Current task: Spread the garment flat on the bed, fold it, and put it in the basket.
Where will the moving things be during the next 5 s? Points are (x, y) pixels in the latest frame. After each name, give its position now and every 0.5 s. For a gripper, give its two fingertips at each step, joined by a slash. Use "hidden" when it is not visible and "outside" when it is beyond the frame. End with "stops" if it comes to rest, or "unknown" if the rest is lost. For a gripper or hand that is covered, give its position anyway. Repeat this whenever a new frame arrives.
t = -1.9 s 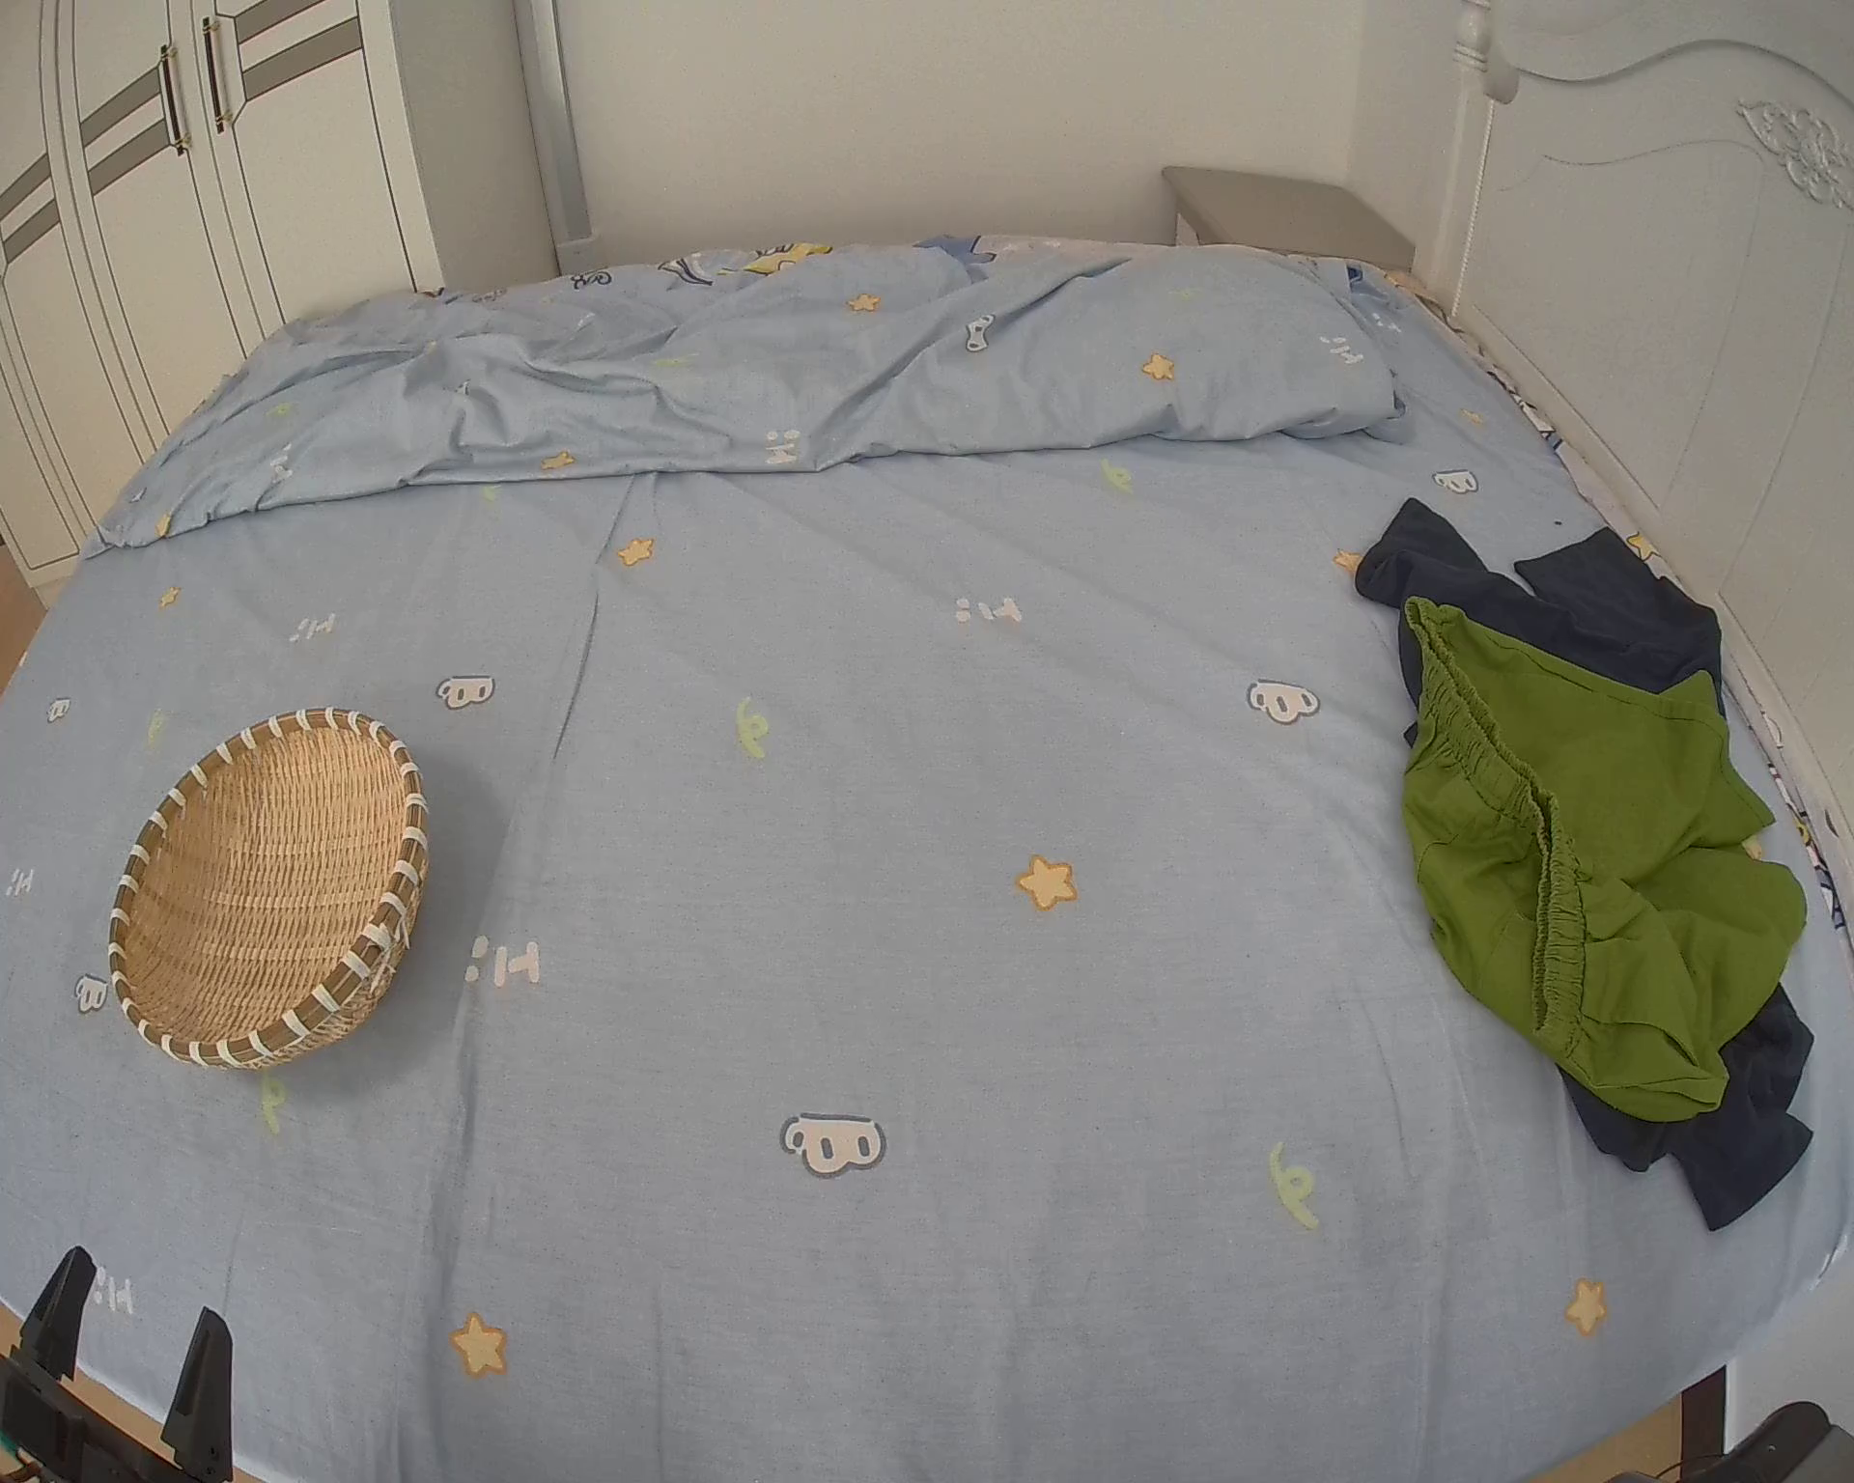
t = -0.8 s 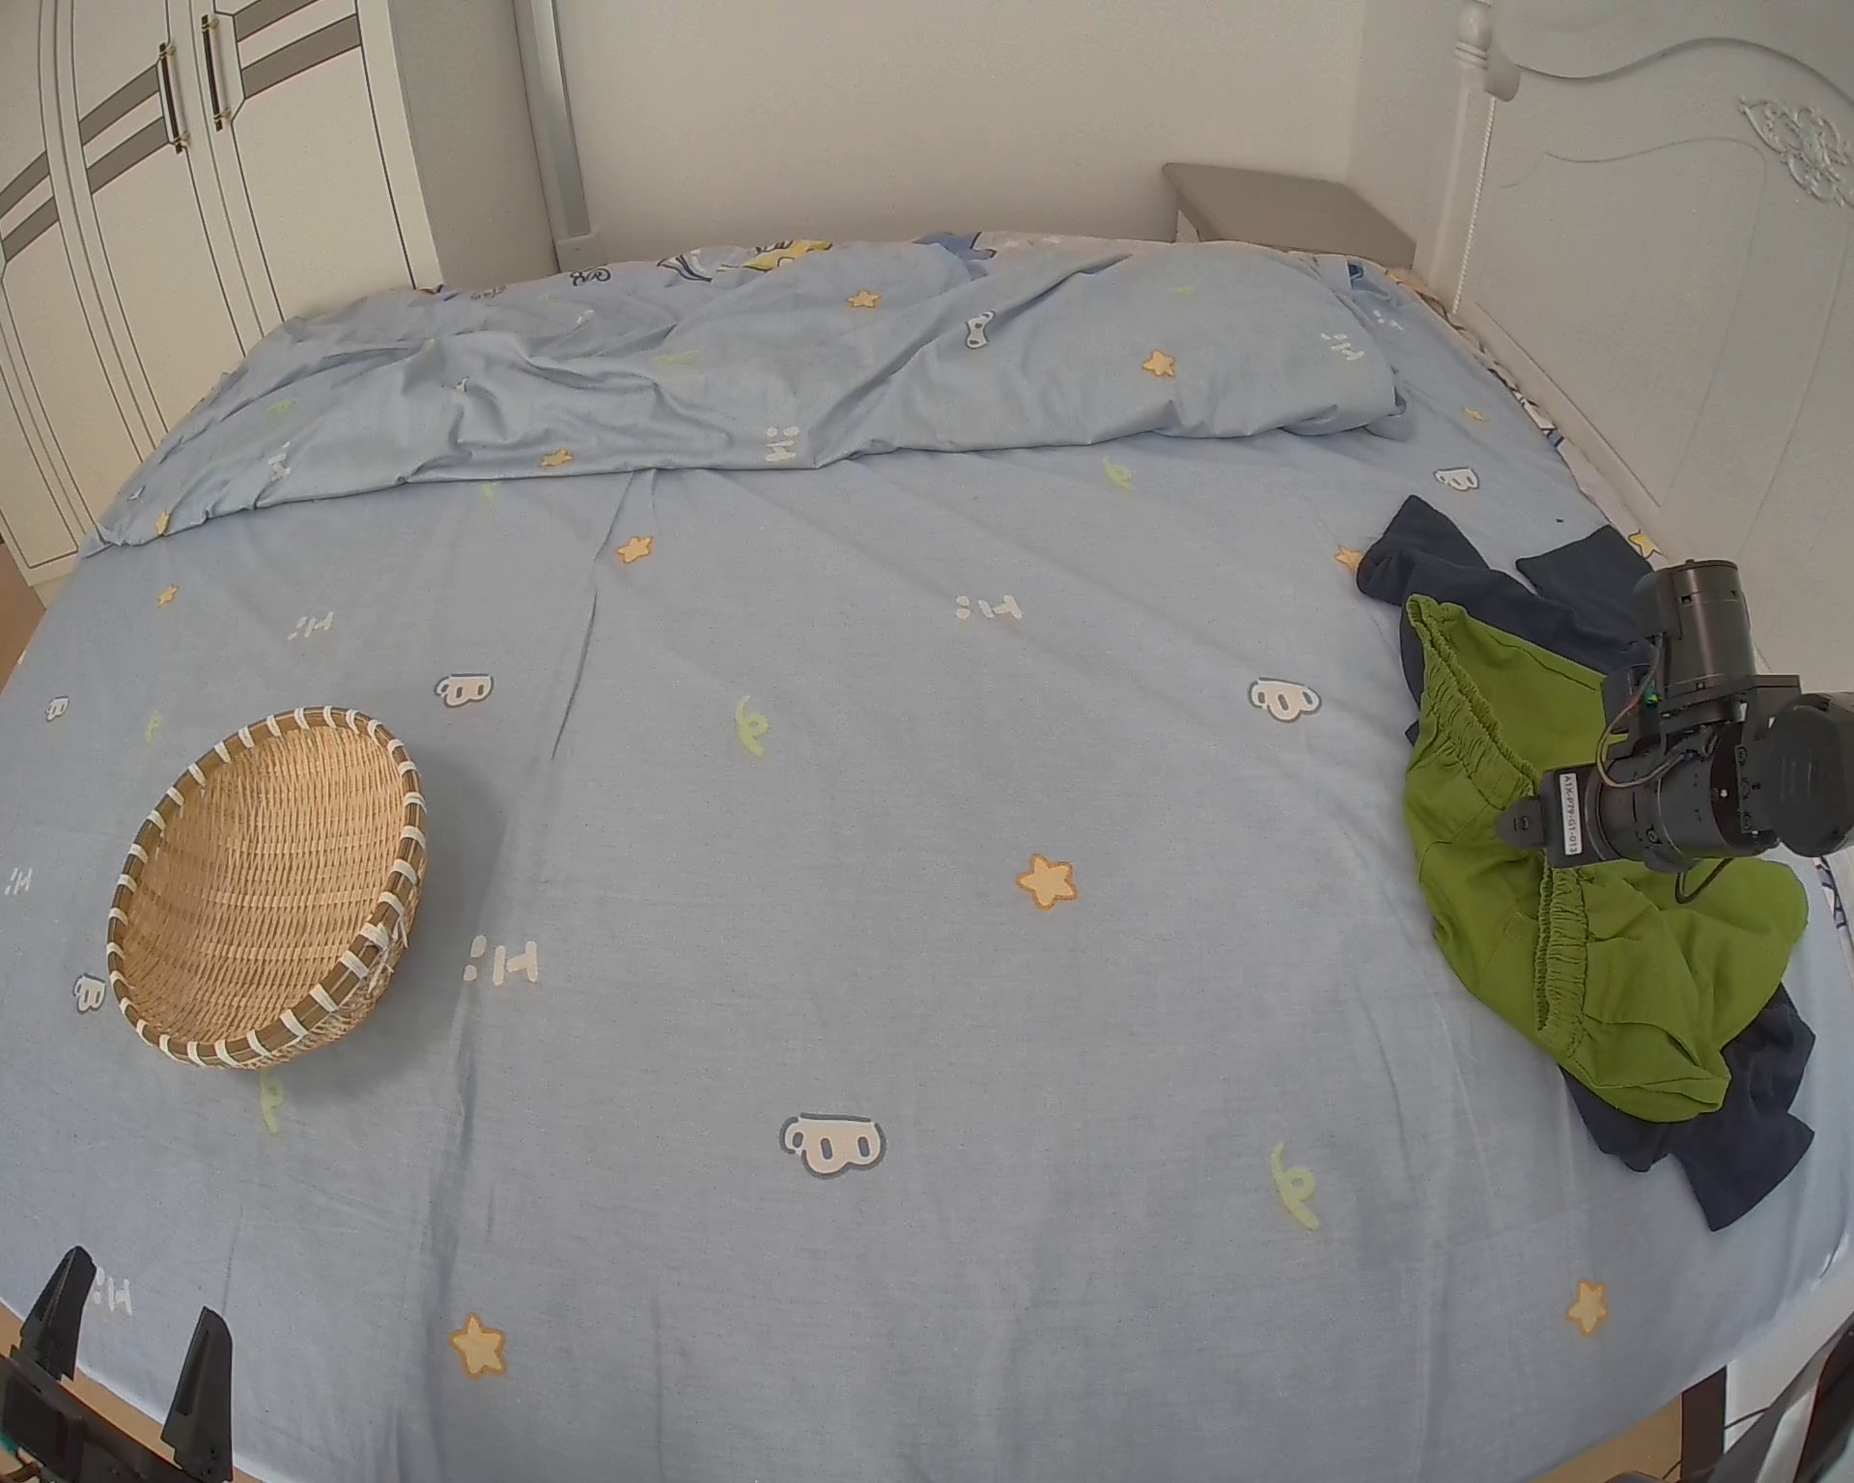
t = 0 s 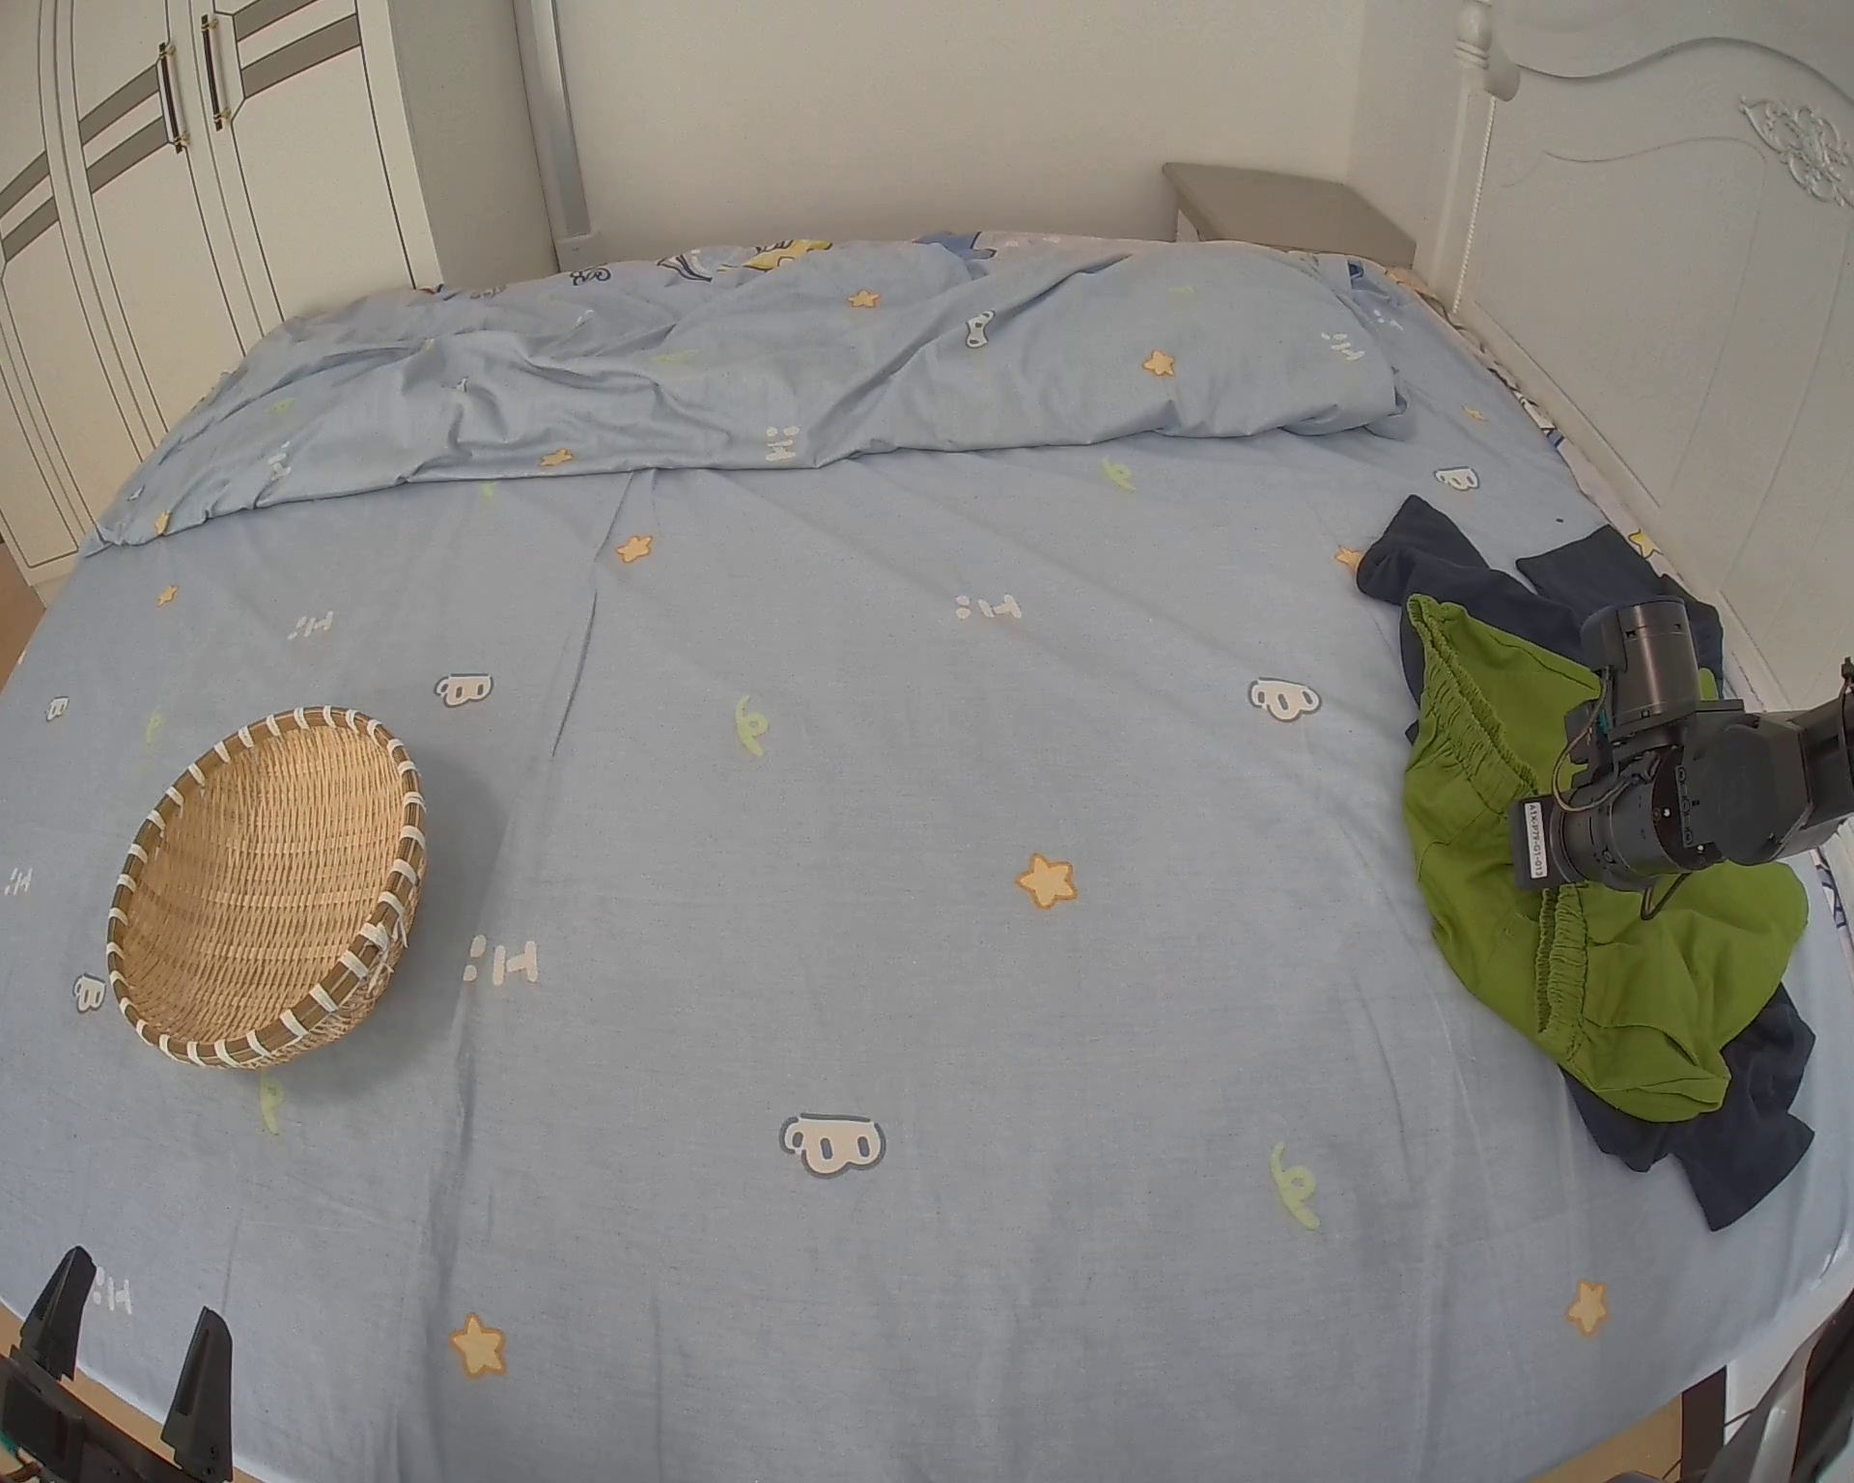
green shorts: (1587, 860) (1590, 857) (1587, 846) (1370, 942) (1153, 1039) (1046, 1063) stops
robot's left gripper: (79, 1242)/(205, 1307) (79, 1242)/(205, 1307) (79, 1242)/(204, 1307) (79, 1242)/(204, 1307) (79, 1242)/(204, 1307) (79, 1242)/(205, 1307) (79, 1242)/(205, 1307) (77, 1241)/(204, 1307) (62, 1172)/(111, 1265) (406, 1193)/(464, 1221) (579, 1286)/(657, 1303)
robot's right gripper: (1528, 847)/(1539, 845) (1530, 823)/(1542, 821) (1419, 776)/(1434, 779) (1043, 700)/(1066, 708) (654, 888)/(679, 890) (549, 988)/(760, 990) (865, 914)/(1057, 946) (1250, 951)/(1365, 1005) (1385, 1106)/(1468, 1141) (1399, 1147)/(1471, 1178) (1359, 1116)/(1432, 1138)

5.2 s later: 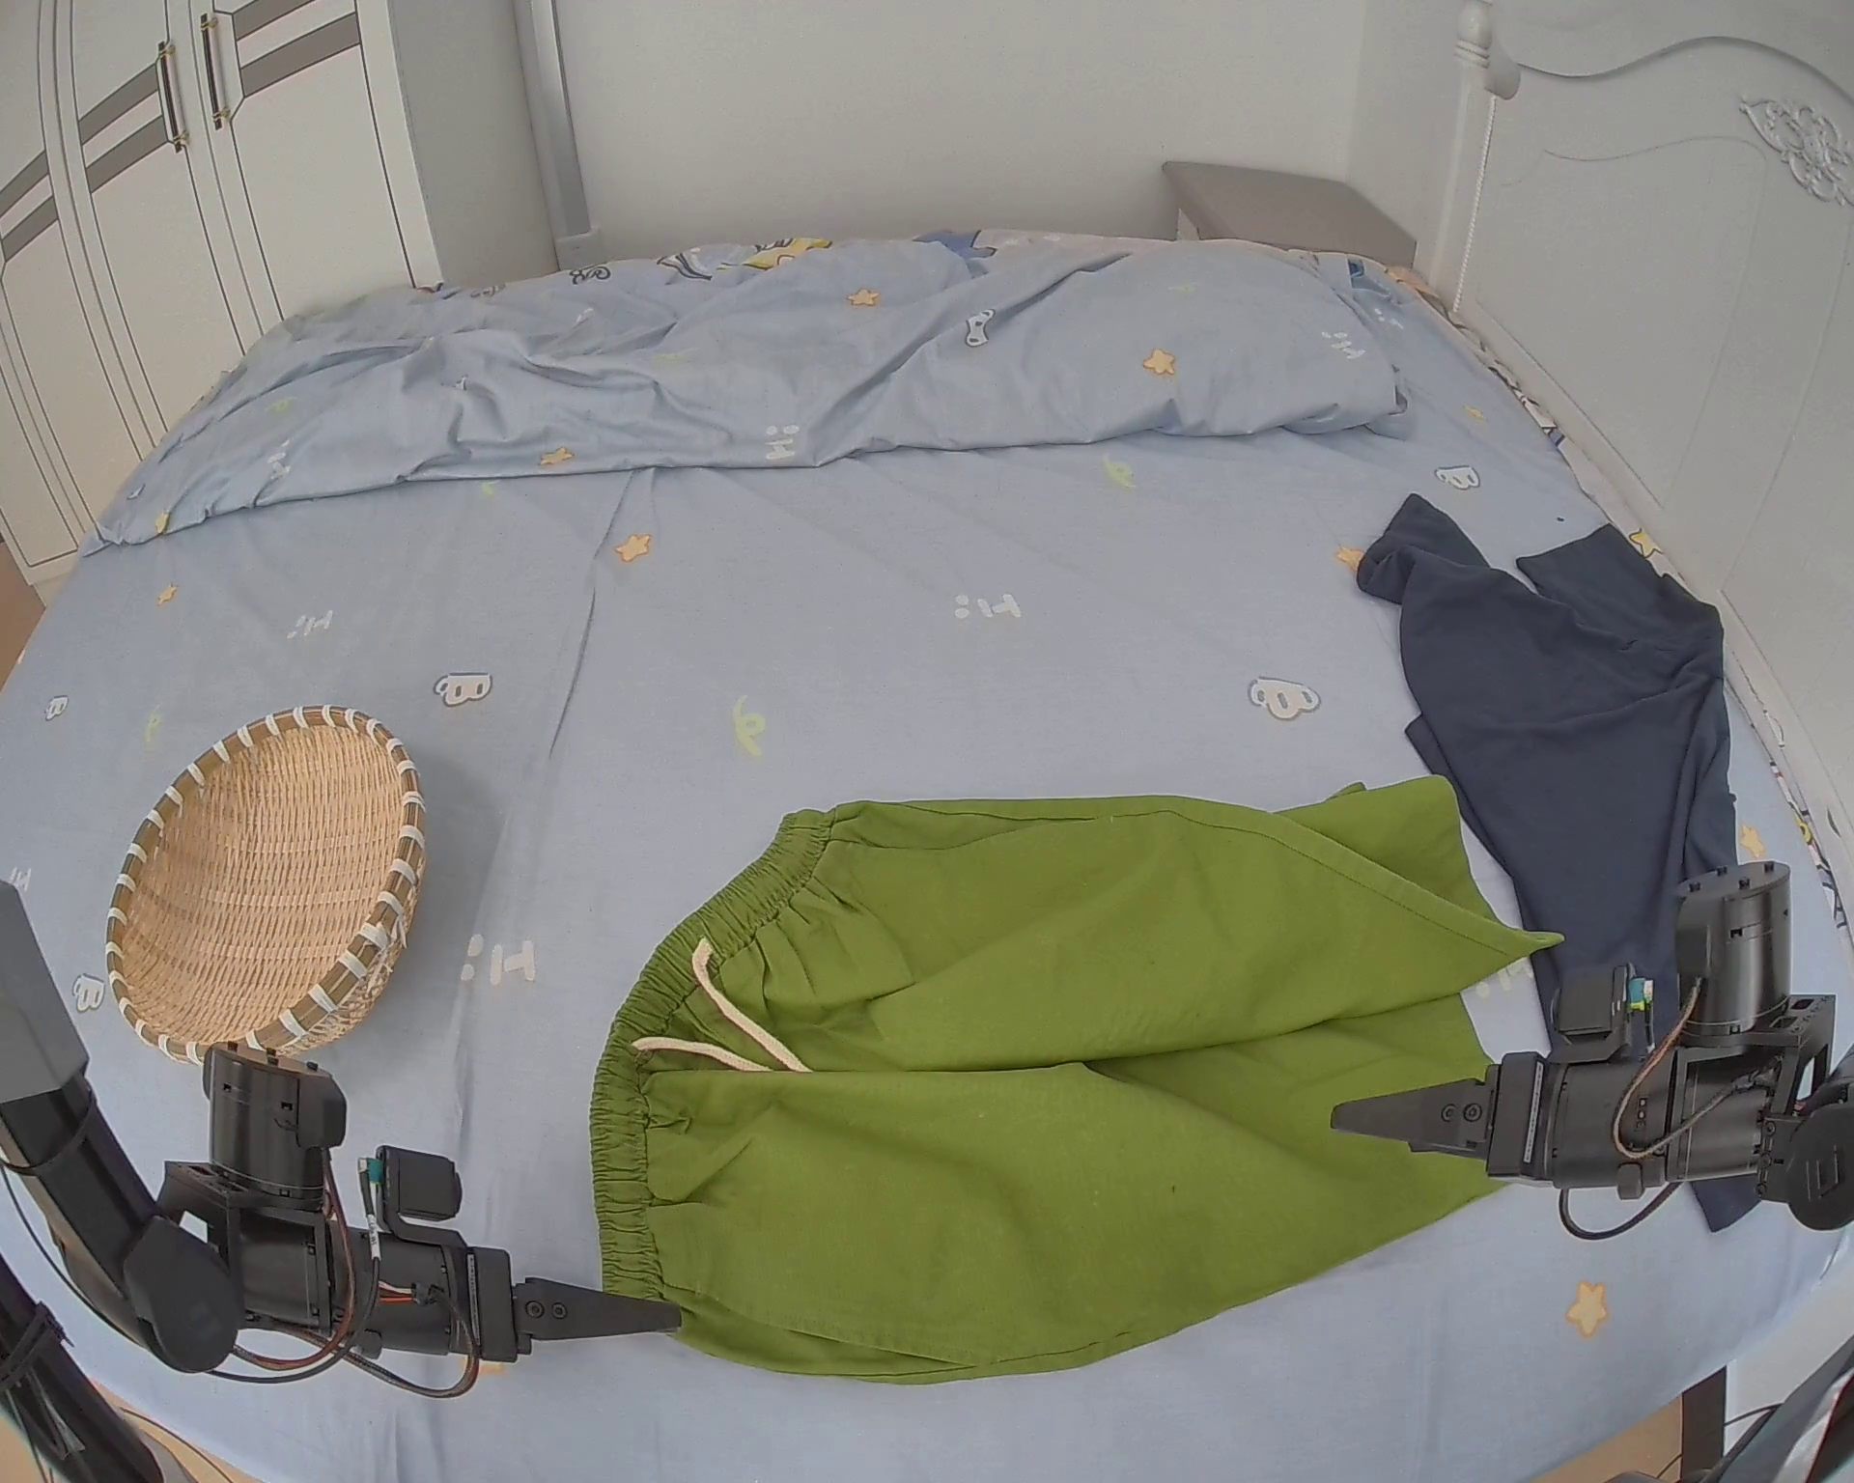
green shorts: (1046, 1063) (1046, 1063) (1043, 1061) (1017, 1069) stops
robot's left gripper: (592, 1298)/(664, 1305) (612, 1277)/(682, 1273) (644, 1257)/(650, 1255) (554, 1248)/(558, 1244) (529, 1237)/(533, 1232) stops
robot's right gripper: (1327, 1120)/(1403, 1136) (1319, 1127)/(1396, 1144) (1320, 1134)/(1397, 1150) (1285, 1170)/(1368, 1177) (1327, 1163)/(1405, 1183) (1373, 1164)/(1449, 1187) (1407, 1180)/(1472, 1204) (1402, 1195)/(1458, 1220) (1382, 1192)/(1433, 1226) (1383, 1151)/(1422, 1201) (1407, 1170)/(1416, 1182)

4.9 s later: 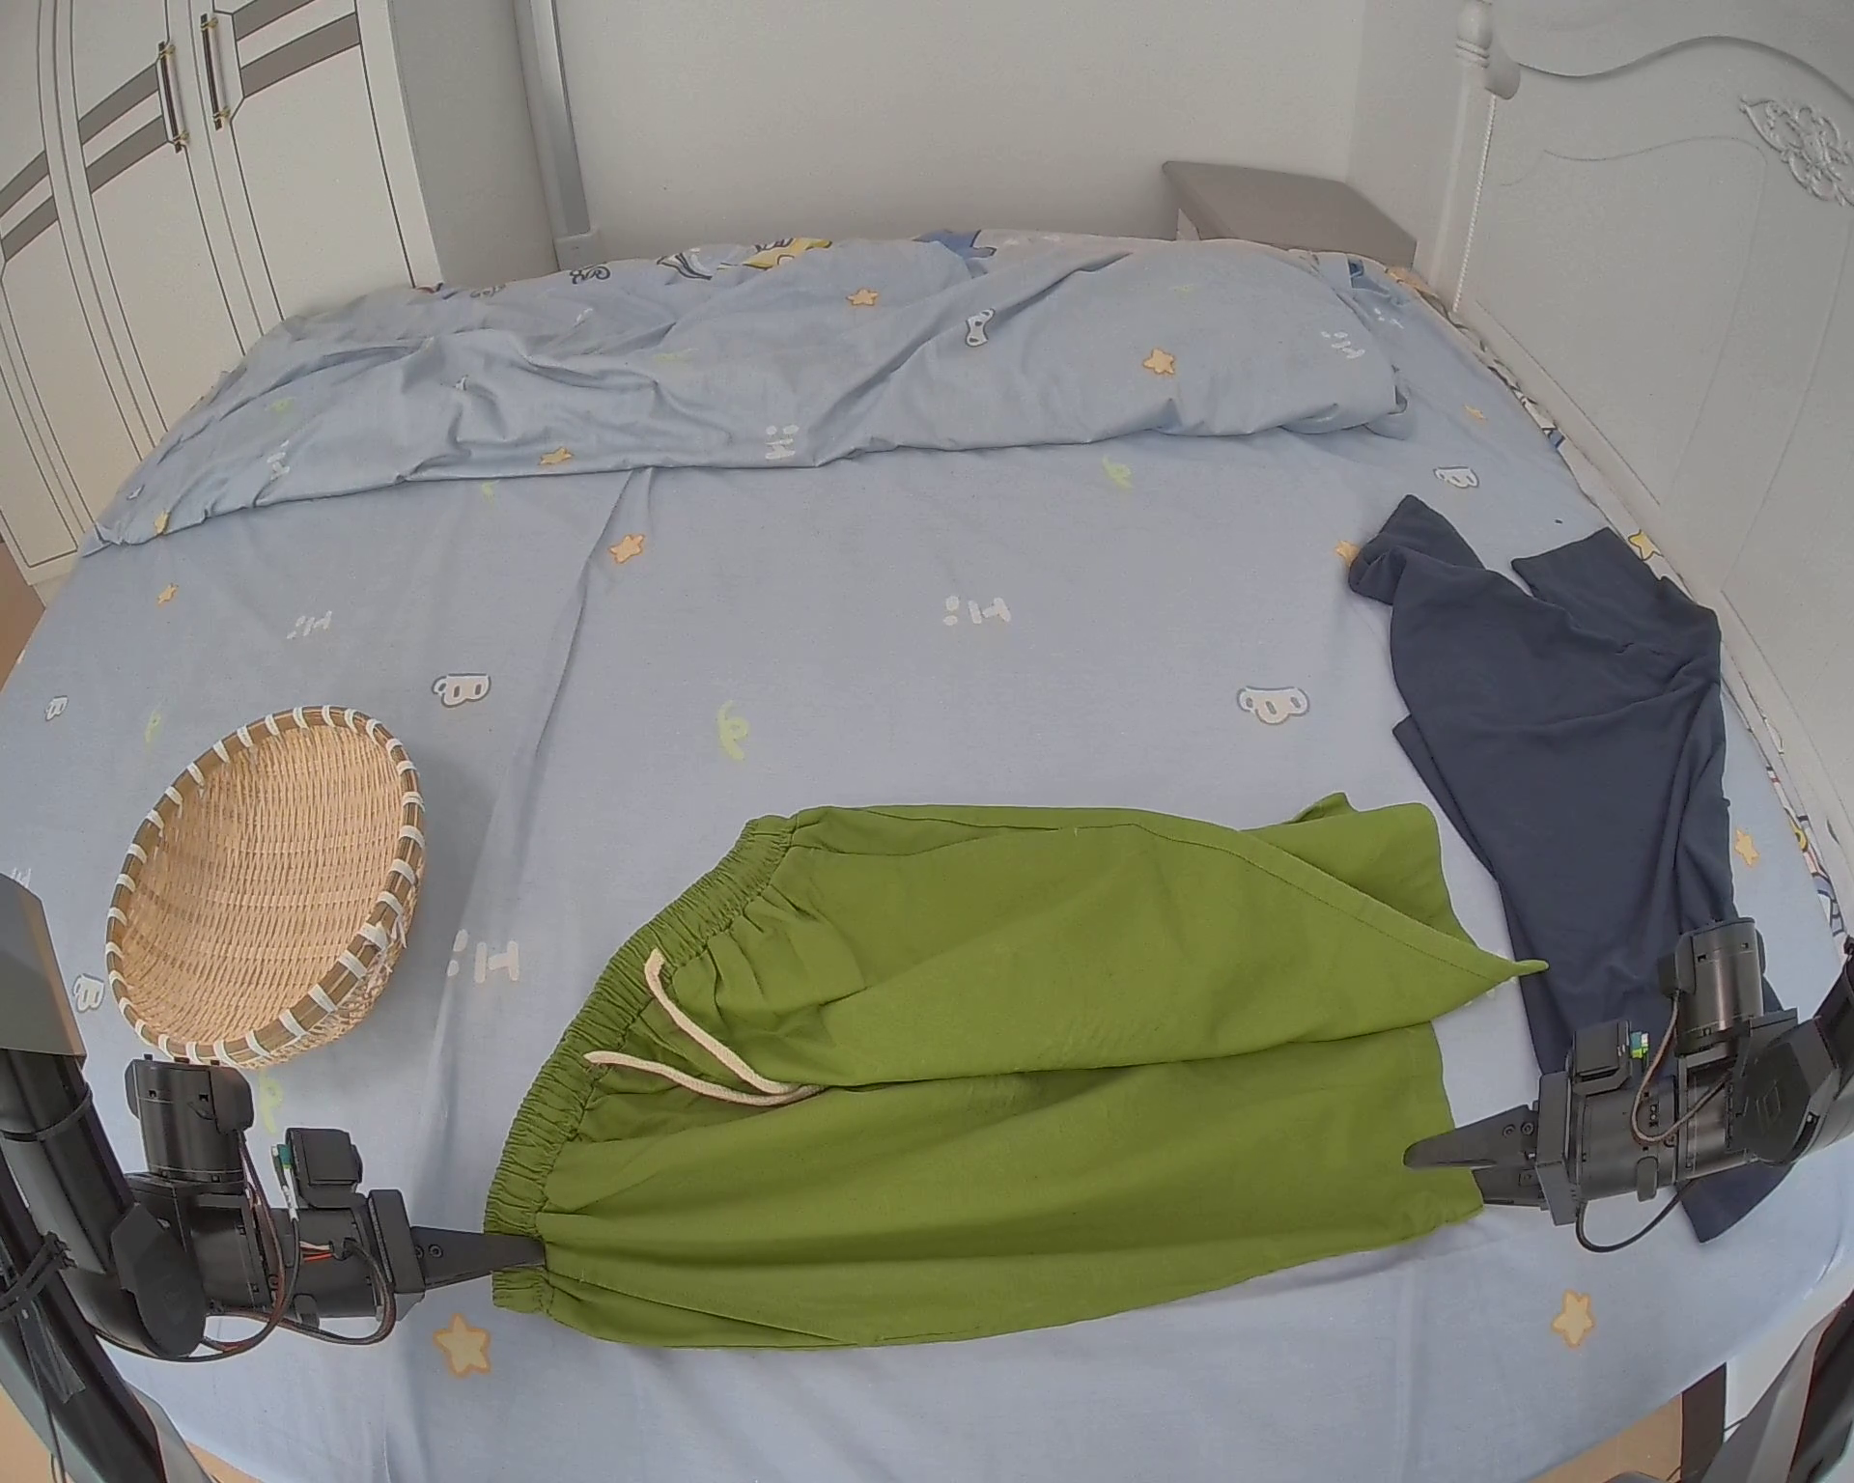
green shorts: (1002, 1069) (1005, 1074) (1005, 1105) (1005, 1144) (1005, 1182) stops
robot's left gripper: (522, 1245)/(527, 1242) (521, 1247)/(526, 1243) (492, 1268)/(496, 1263) (499, 1325)/(504, 1322) (490, 1376)/(495, 1374) (485, 1399)/(497, 1399) (448, 1385)/(514, 1385) (374, 1223)/(435, 1205) (472, 900)/(536, 834) (650, 899)/(723, 833) (689, 937)/(764, 875)
robot's right gripper: (1400, 1158)/(1423, 1190) (1412, 1186)/(1415, 1190) (1456, 1226)/(1458, 1230) (1461, 1307)/(1465, 1308) (1441, 1336)/(1446, 1336) (1433, 1354)/(1441, 1353) (1415, 1340)/(1477, 1335) (1490, 1207)/(1550, 1208) (1549, 942)/(1606, 954) (1544, 899)/(1600, 914) (1539, 902)/(1595, 915)

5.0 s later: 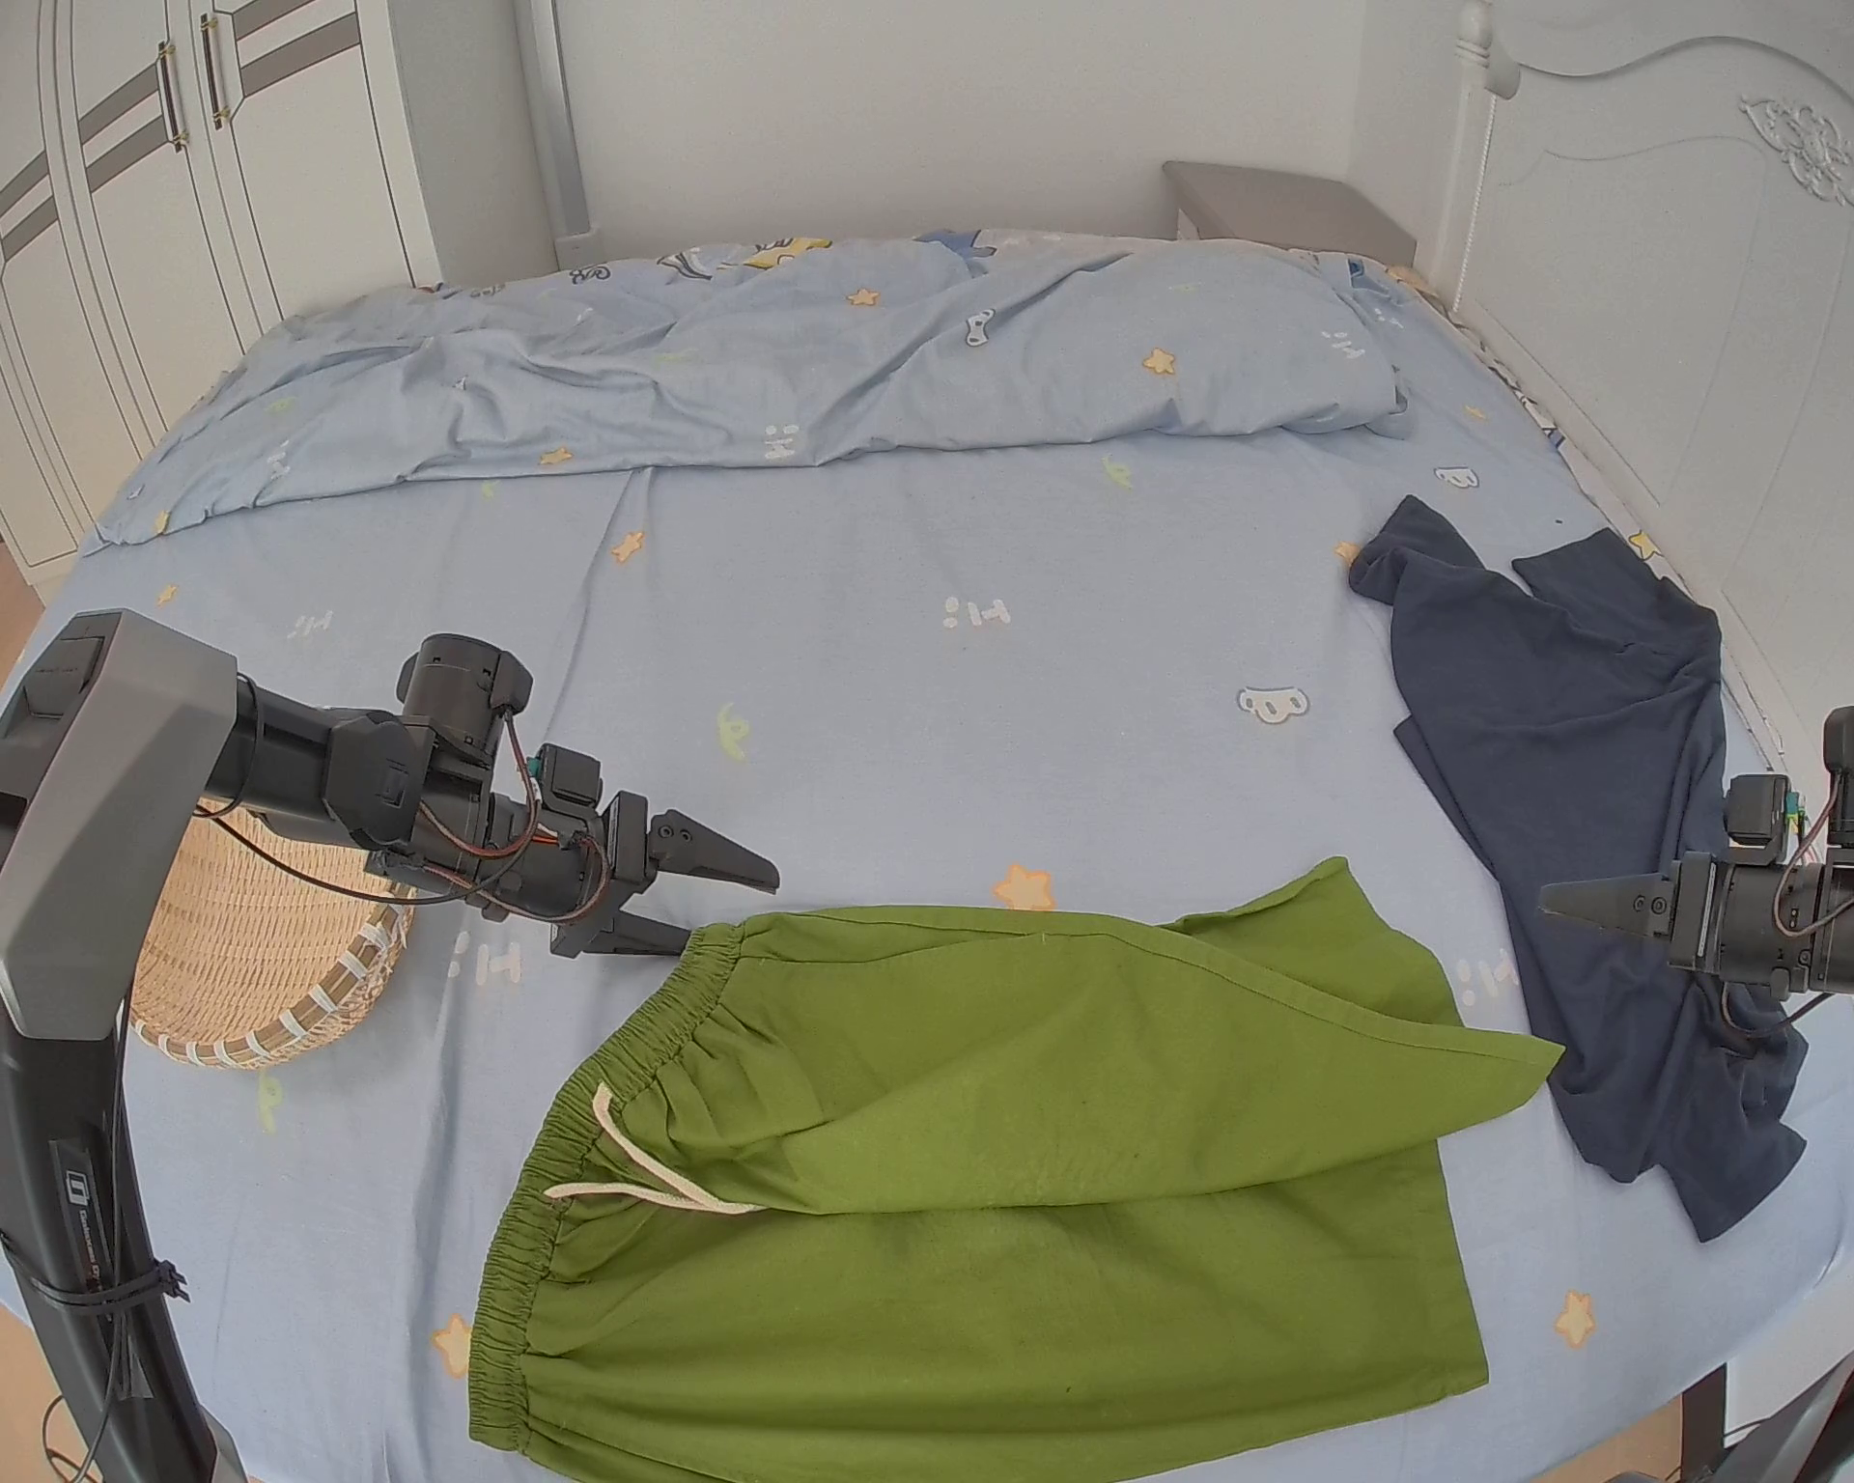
green shorts: (1002, 1196) (1002, 1196) (991, 1185) (988, 1182) (988, 1180) (988, 1175) (1002, 1142) (1002, 1107) (990, 1068) (983, 1045) (979, 1040)
robot's left gripper: (689, 937)/(764, 875) (724, 926)/(731, 919) (687, 897)/(695, 890) (682, 891)/(690, 884) (679, 888)/(686, 881) (672, 884)/(680, 877) (654, 863)/(662, 856) (590, 814)/(597, 806) (543, 777)/(549, 769) (522, 751)/(528, 745) (519, 724)/(525, 719)
robot's right gripper: (1539, 902)/(1595, 915) (1531, 909)/(1587, 922) (1514, 940)/(1570, 959) (1465, 1000)/(1523, 1013) (1462, 1034)/(1478, 1036) (1474, 1023)/(1478, 1023) (1546, 1014)/(1550, 1013) (1551, 837)/(1553, 836) (1402, 659)/(1407, 660) (1348, 590)/(1353, 592) (1320, 593)/(1325, 594)

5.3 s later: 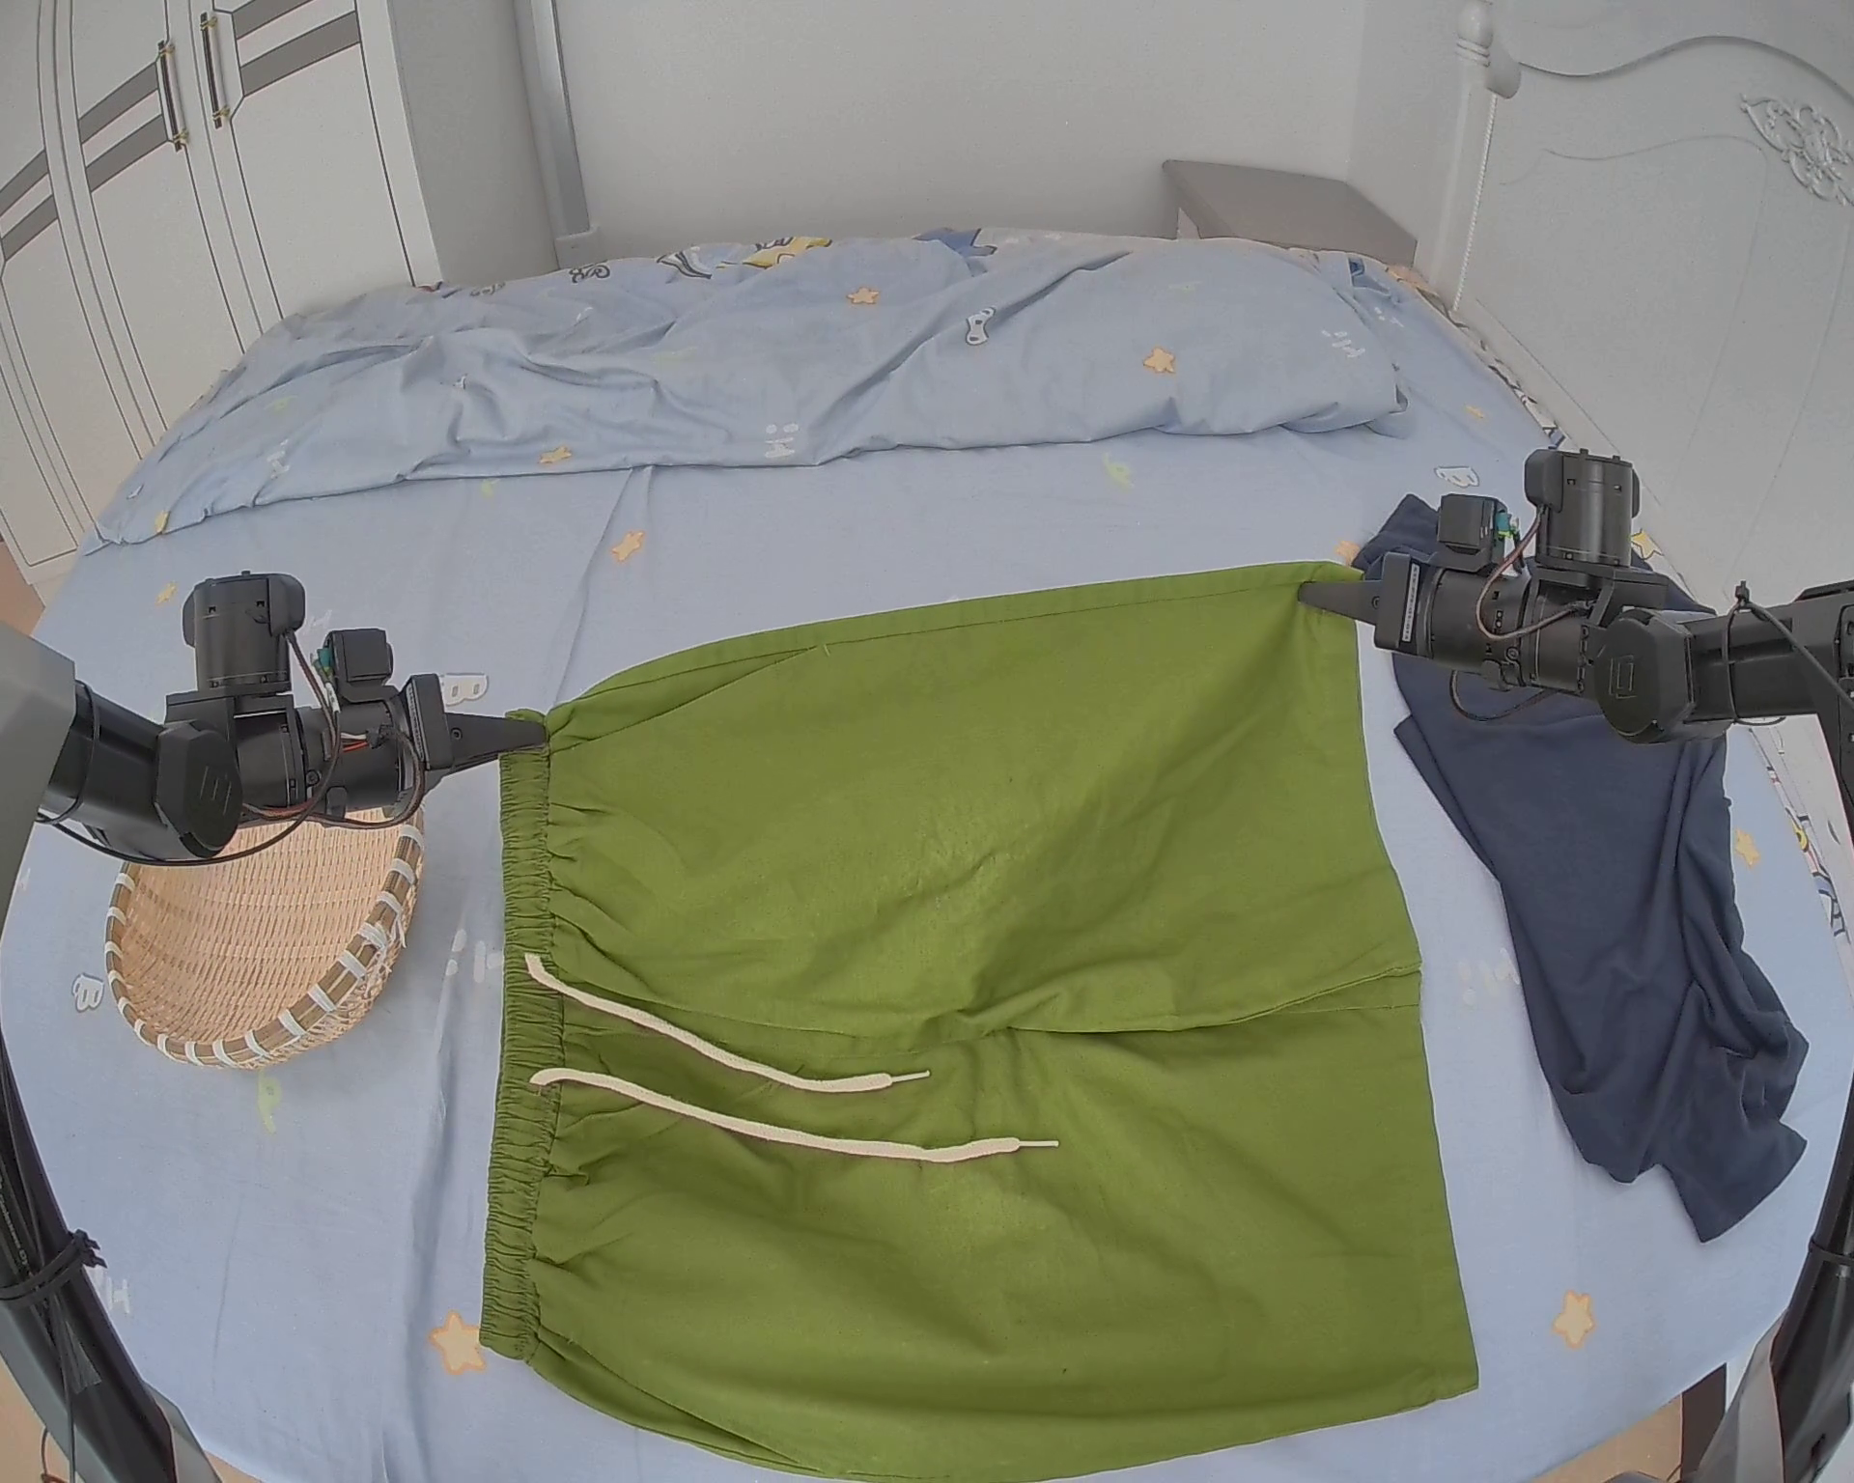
green shorts: (976, 1037) (975, 1057) (973, 1078) stops
robot's left gripper: (522, 730)/(528, 725) (533, 730)/(538, 725) (522, 752)/(572, 712) (496, 722)/(554, 673) (469, 975)/(523, 906) (486, 1307)/(530, 1269) (479, 1344)/(538, 1338) (485, 1309)/(542, 1296) (514, 1294)/(541, 1287) (506, 1313)/(512, 1311) (499, 1319)/(505, 1318)
robot's right gripper: (1304, 598)/(1309, 599) (1290, 632)/(1296, 633) (1245, 645)/(1312, 659) (1282, 619)/(1355, 650) (1359, 848)/(1432, 880) (1406, 1172)/(1476, 1177) (1414, 1221)/(1481, 1215) (1415, 1228)/(1483, 1222) (1413, 1237)/(1480, 1230) (1389, 1316)/(1457, 1306) (1362, 1364)/(1434, 1351)

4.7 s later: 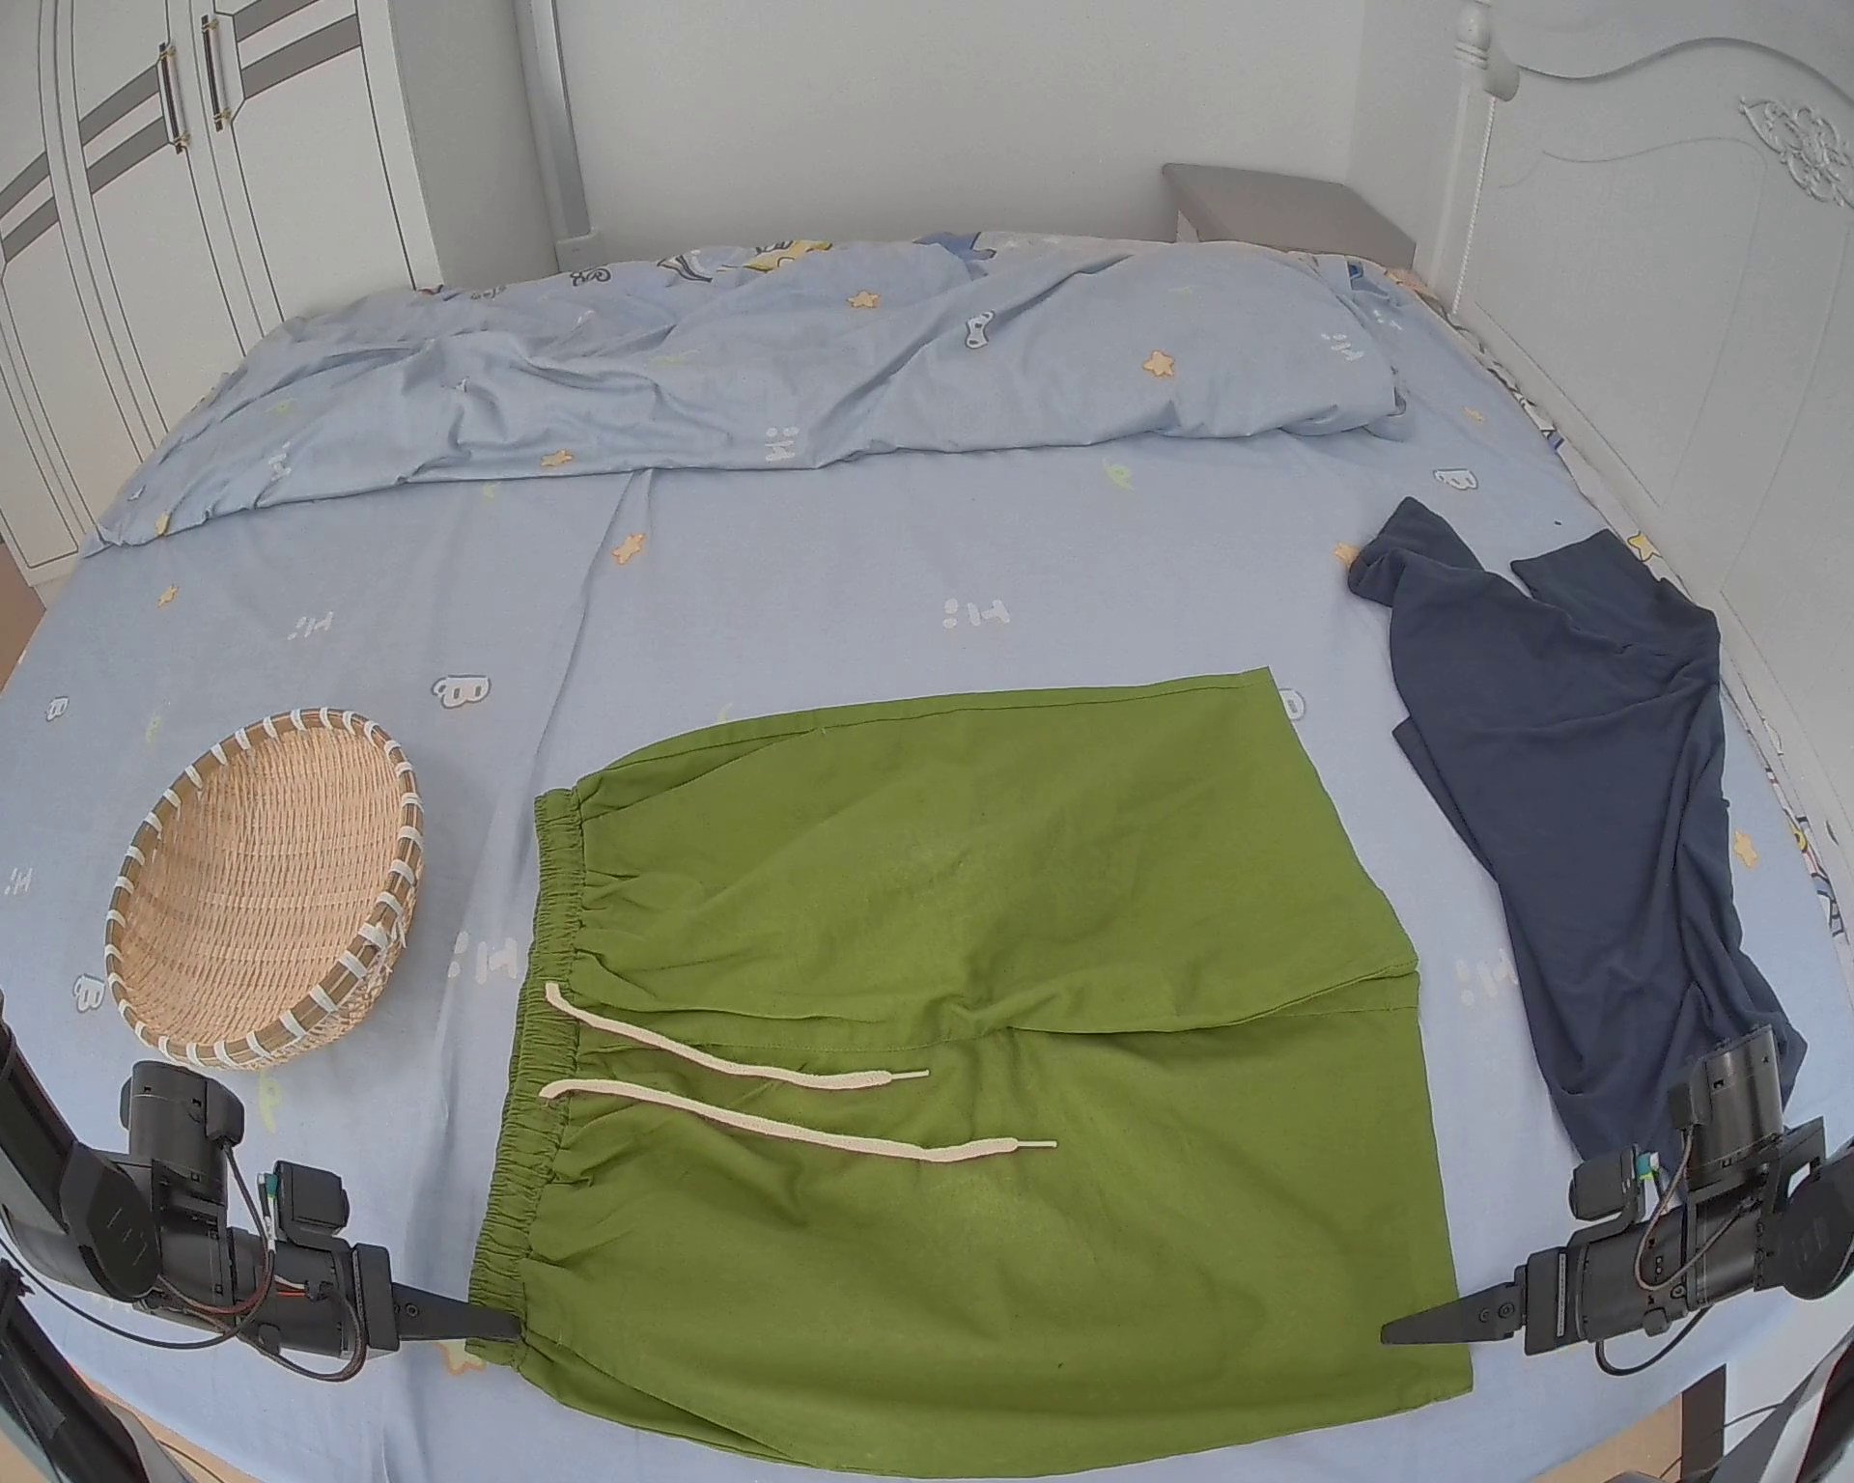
green shorts: (968, 1083) (968, 1083) (965, 1086) (965, 1063) (969, 1002) (977, 915) (979, 871) stops
robot's left gripper: (500, 1316)/(505, 1314) (498, 1319)/(504, 1318) (496, 1322)/(502, 1321) (486, 1298)/(491, 1293) (448, 1141)/(452, 1132) (450, 969)/(455, 958) (484, 852)/(489, 841) (491, 831)/(496, 820) (479, 817)/(484, 804) stops
robot's right gripper: (1377, 1336)/(1447, 1323) (1357, 1373)/(1427, 1359) (1393, 1370)/(1398, 1369) (1400, 1306)/(1405, 1307) (1447, 1069)/(1451, 1073) (1465, 778)/(1469, 784) (1405, 632)/(1410, 639) (1380, 639)/(1385, 646) (1400, 621)/(1404, 628) (1430, 616)/(1434, 624) (1433, 703)/(1437, 710)

